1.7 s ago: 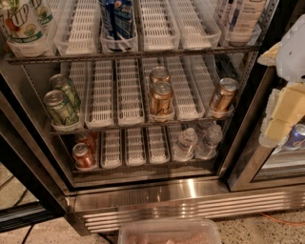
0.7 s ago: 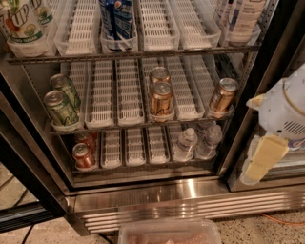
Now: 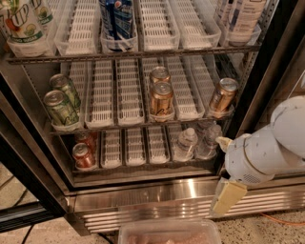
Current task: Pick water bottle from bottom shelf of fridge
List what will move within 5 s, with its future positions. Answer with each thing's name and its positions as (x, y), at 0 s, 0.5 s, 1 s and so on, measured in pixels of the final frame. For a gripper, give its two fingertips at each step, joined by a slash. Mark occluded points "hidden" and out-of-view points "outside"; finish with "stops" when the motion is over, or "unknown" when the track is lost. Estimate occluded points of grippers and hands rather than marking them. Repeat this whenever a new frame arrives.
robot gripper: (215, 215)/(216, 139) (210, 222)/(216, 148) (202, 220)/(216, 154) (192, 213)/(216, 157) (187, 205)/(218, 156) (184, 195)/(220, 152) (181, 186)/(223, 149) (179, 184)/(221, 147) (178, 178)/(216, 148) (177, 171)/(210, 148) (172, 169)/(205, 146)

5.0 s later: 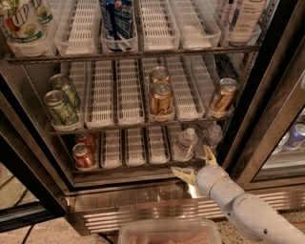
robot gripper: (172, 169)/(205, 146) (172, 168)/(205, 146) (172, 168)/(203, 148) (171, 166)/(202, 147) (171, 163)/(201, 146) (171, 159)/(200, 145) (172, 156)/(198, 143) (171, 153)/(197, 142) (171, 151)/(198, 140) (170, 149)/(199, 139) (172, 147)/(197, 139)

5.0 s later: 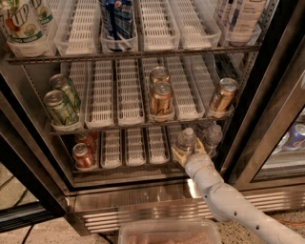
clear water bottle: (185, 143) (184, 144) (183, 143) (184, 142) (185, 140) (191, 142) (191, 147) (187, 151) (185, 150) (179, 152) (162, 160)
robot gripper: (172, 147)/(197, 139) (173, 147)/(195, 140) (173, 146)/(194, 141) (173, 145)/(195, 139) (173, 142)/(197, 137) (179, 144)/(203, 139) (179, 149)/(203, 143) (175, 154)/(197, 146) (174, 156)/(193, 144) (168, 159)/(186, 144) (151, 168)/(168, 151)

